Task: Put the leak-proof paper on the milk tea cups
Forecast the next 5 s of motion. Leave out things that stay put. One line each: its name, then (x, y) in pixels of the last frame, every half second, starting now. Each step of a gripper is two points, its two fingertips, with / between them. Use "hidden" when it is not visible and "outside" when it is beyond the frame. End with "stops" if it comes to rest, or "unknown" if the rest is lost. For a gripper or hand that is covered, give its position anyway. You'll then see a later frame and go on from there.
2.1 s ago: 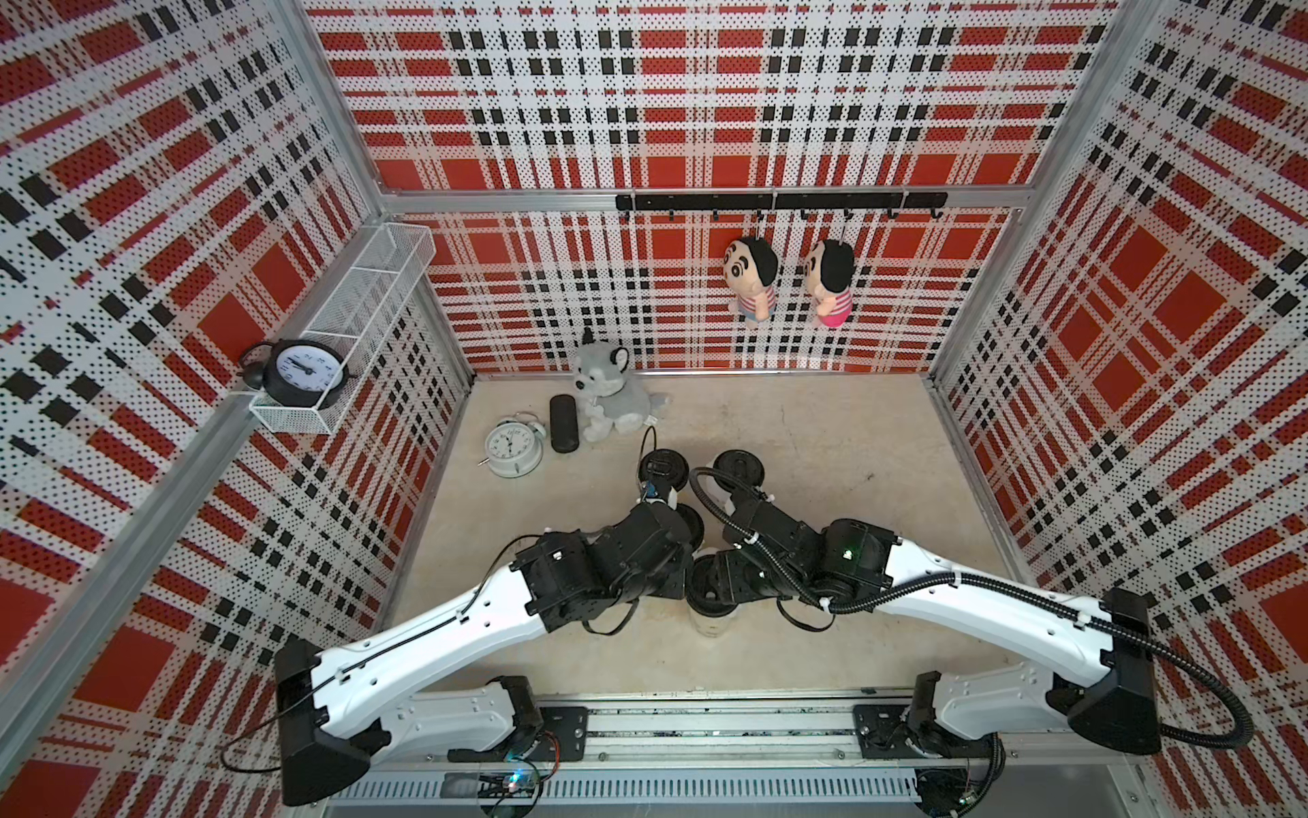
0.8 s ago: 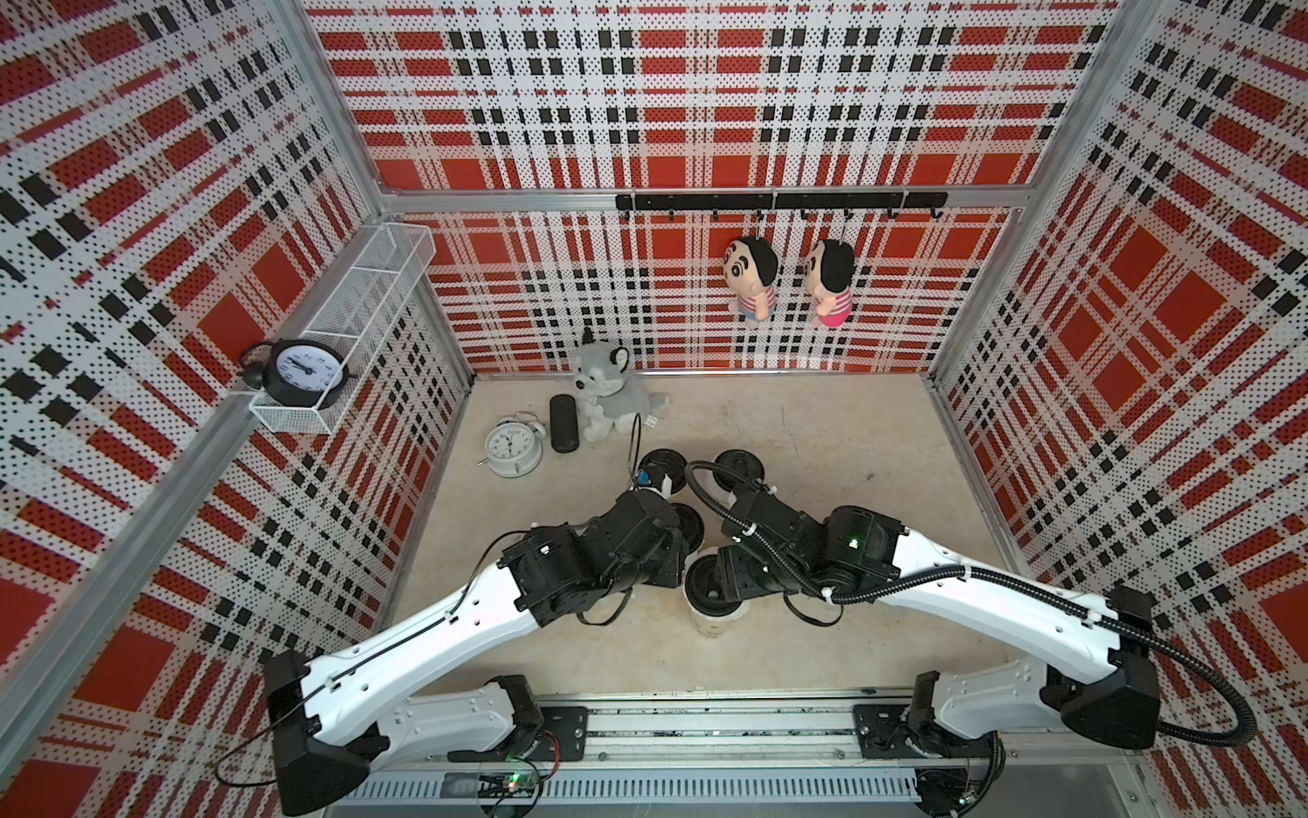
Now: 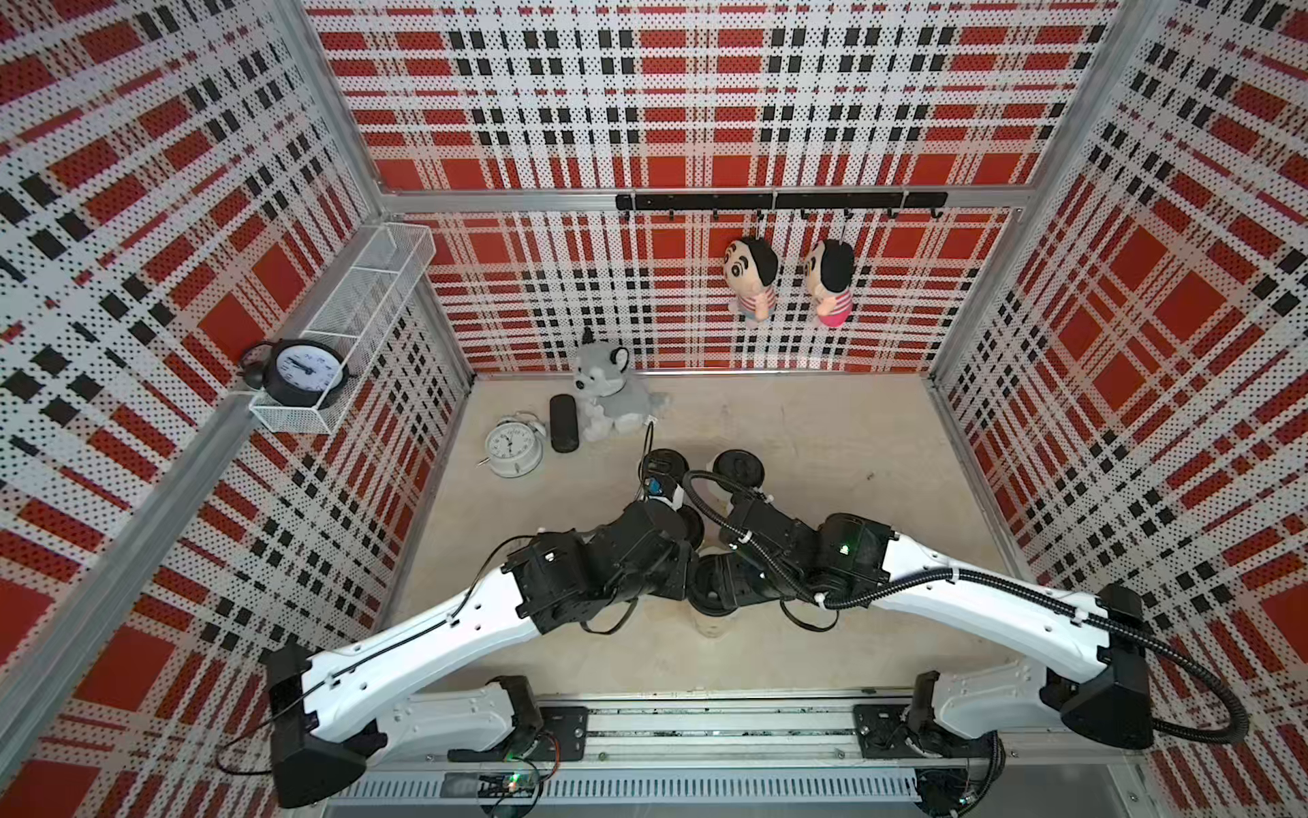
robot's left gripper: (679, 558)/(698, 561) (668, 578)/(688, 581) (673, 580)/(692, 583) (668, 590)/(686, 590) (671, 574)/(692, 576) (682, 568)/(703, 571) stops
robot's right gripper: (714, 585)/(749, 579) (716, 587)/(750, 582) (716, 589)/(750, 584) (711, 593)/(745, 589) (714, 591)/(748, 587) (714, 591)/(748, 587) (714, 590)/(748, 587) (724, 583)/(761, 577) (740, 576)/(778, 571) (743, 586)/(780, 581) (740, 588)/(777, 585)

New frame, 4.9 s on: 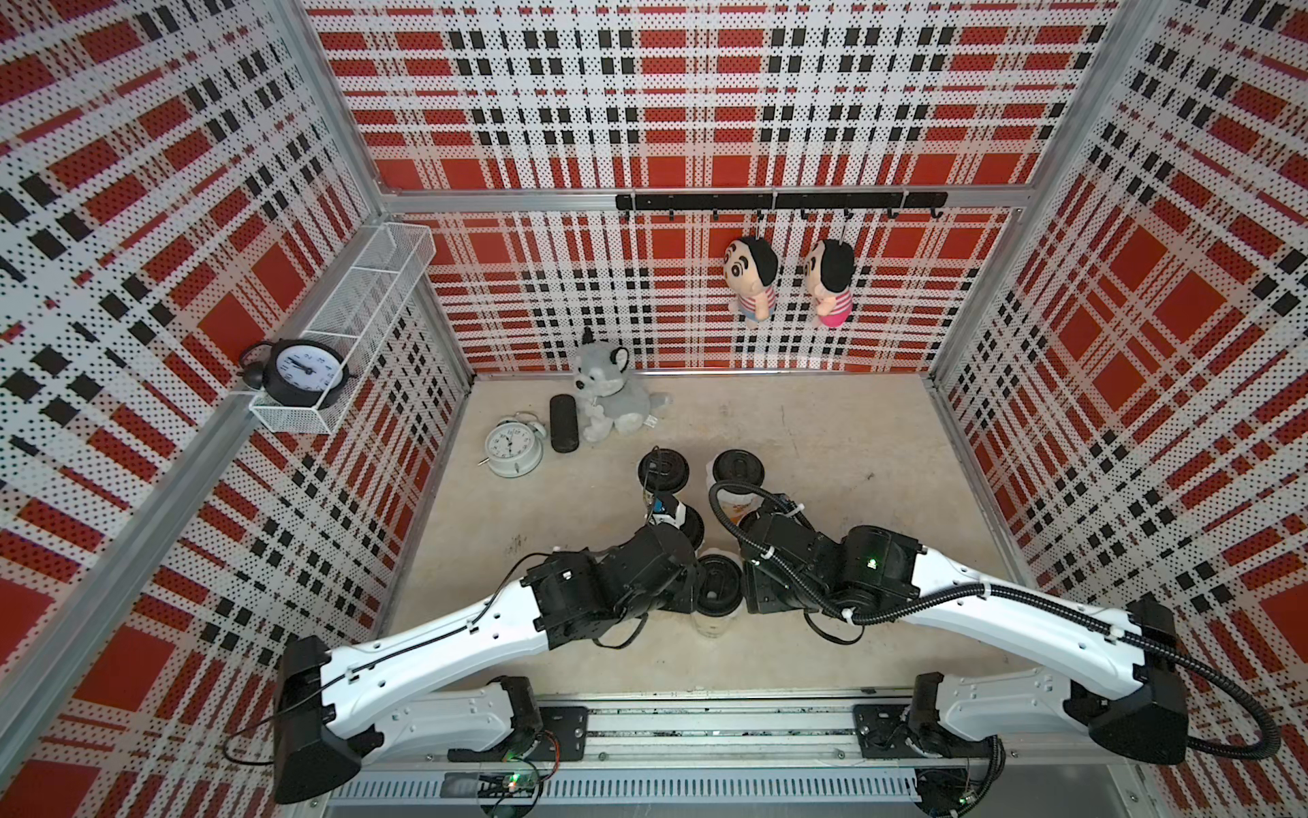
robot's right gripper: (740, 588)/(777, 584) (740, 592)/(776, 588) (742, 597)/(777, 594) (741, 602)/(772, 608) (738, 601)/(767, 608) (740, 595)/(773, 600) (746, 570)/(783, 569) (747, 604)/(781, 600) (735, 609)/(767, 607) (727, 619)/(758, 619) (725, 624)/(757, 625)

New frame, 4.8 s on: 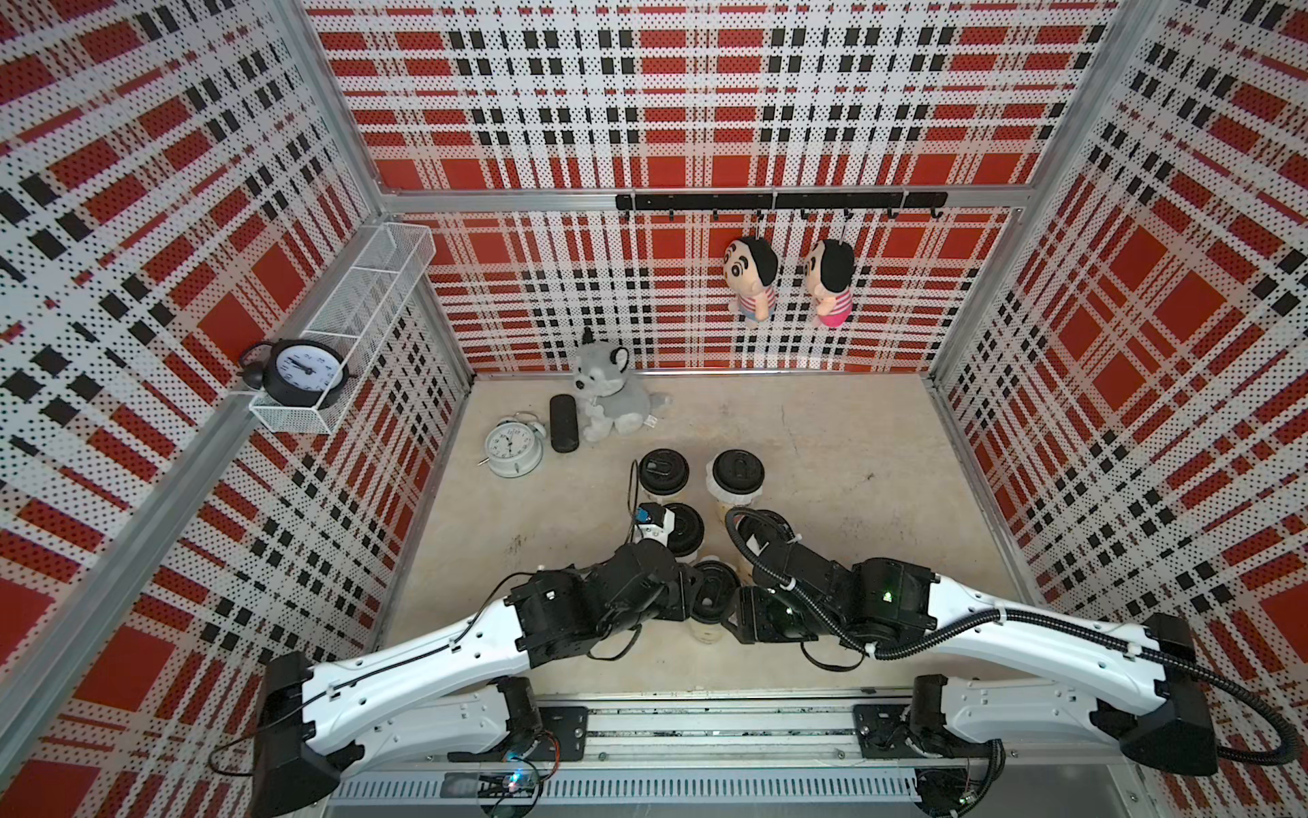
robot's left gripper: (683, 583)/(701, 584) (683, 583)/(701, 584) (681, 579)/(703, 580) (679, 567)/(711, 572) (669, 548)/(703, 553) (655, 559)/(682, 562) (653, 567)/(680, 570) (659, 575)/(685, 578) (665, 582)/(690, 584) (668, 596)/(690, 593) (680, 603)/(695, 595)
robot's right gripper: (726, 623)/(757, 623) (724, 622)/(756, 623) (742, 578)/(779, 577) (753, 574)/(789, 572) (757, 565)/(794, 564) (723, 574)/(760, 569) (712, 583)/(749, 576) (712, 587)/(747, 583) (712, 591)/(747, 588) stops

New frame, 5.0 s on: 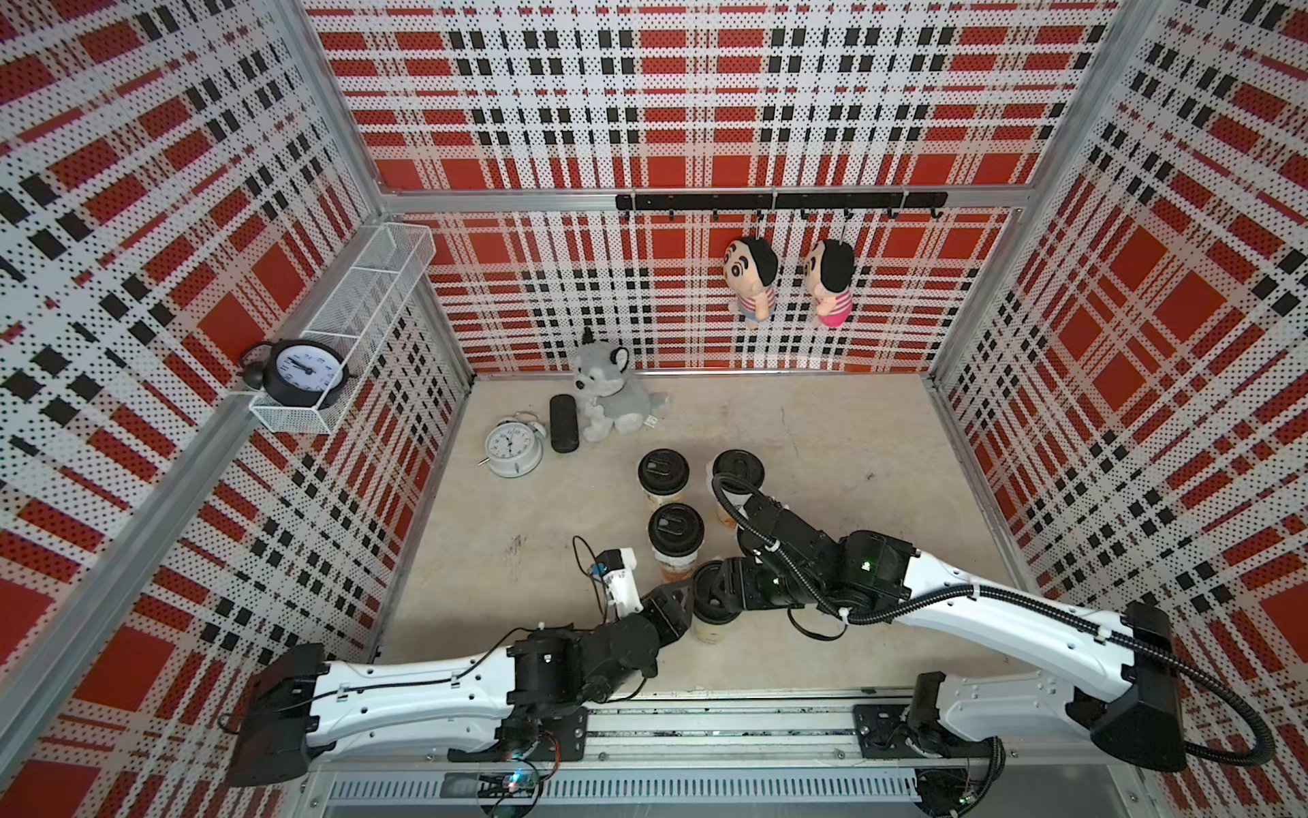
robot's left gripper: (680, 603)/(695, 595) (684, 614)/(694, 604) (679, 625)/(689, 613) (654, 617)/(671, 606) (646, 592)/(667, 586) (645, 581)/(669, 577) (636, 560)/(661, 556) (624, 551)/(649, 547) (624, 551)/(649, 547) (621, 548)/(646, 544) (601, 531)/(634, 525)
robot's right gripper: (715, 597)/(749, 594) (715, 601)/(748, 598) (711, 604)/(744, 600) (698, 607)/(730, 603) (693, 599)/(725, 596) (698, 611)/(730, 607) (698, 608)/(731, 605) (710, 597)/(748, 591) (707, 597)/(746, 589) (702, 602)/(744, 591) (701, 557)/(749, 544)

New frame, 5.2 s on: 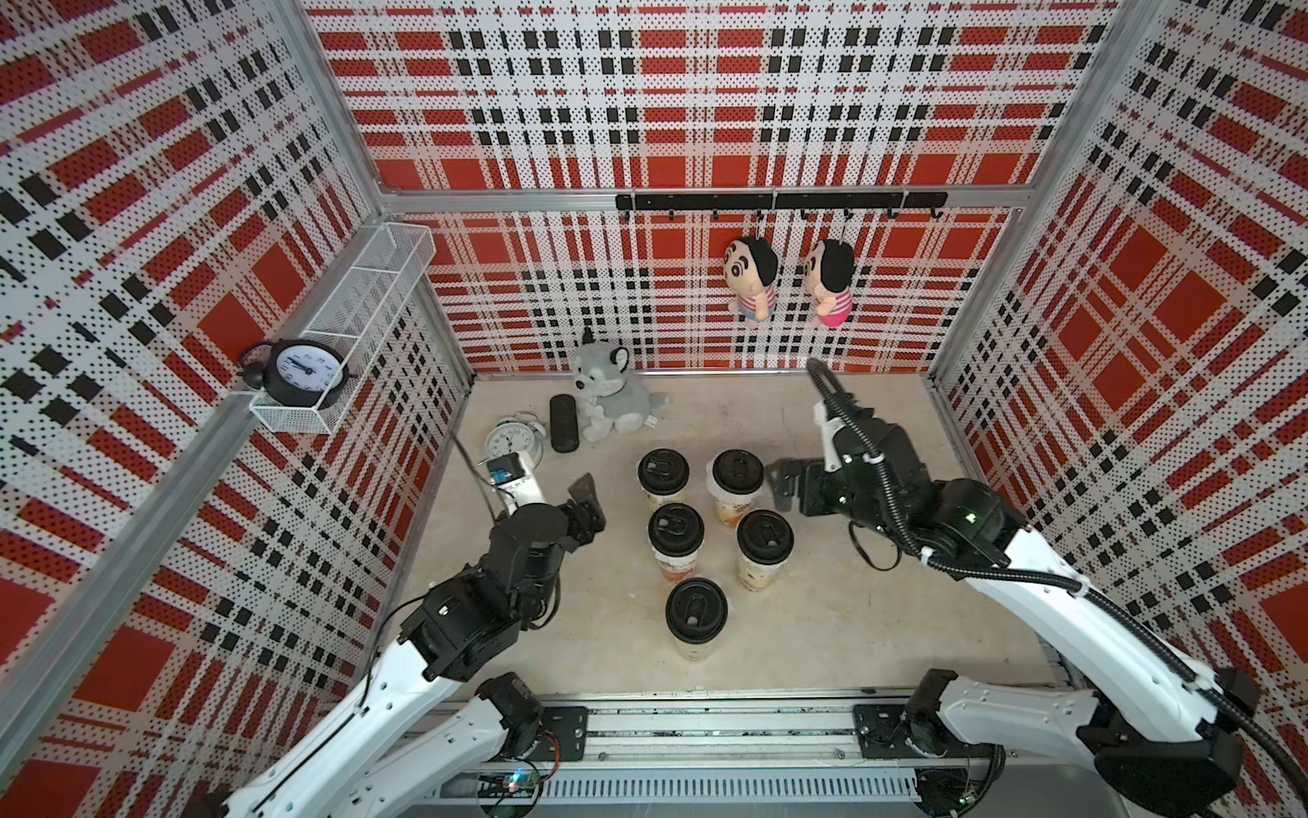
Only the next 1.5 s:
robot's left gripper: (543, 495)/(591, 478) (436, 547)/(483, 507) (473, 524)/(523, 500) (482, 485)/(533, 466)
robot's right gripper: (765, 472)/(823, 468) (892, 488)/(949, 501) (861, 477)/(913, 484) (857, 472)/(909, 476)

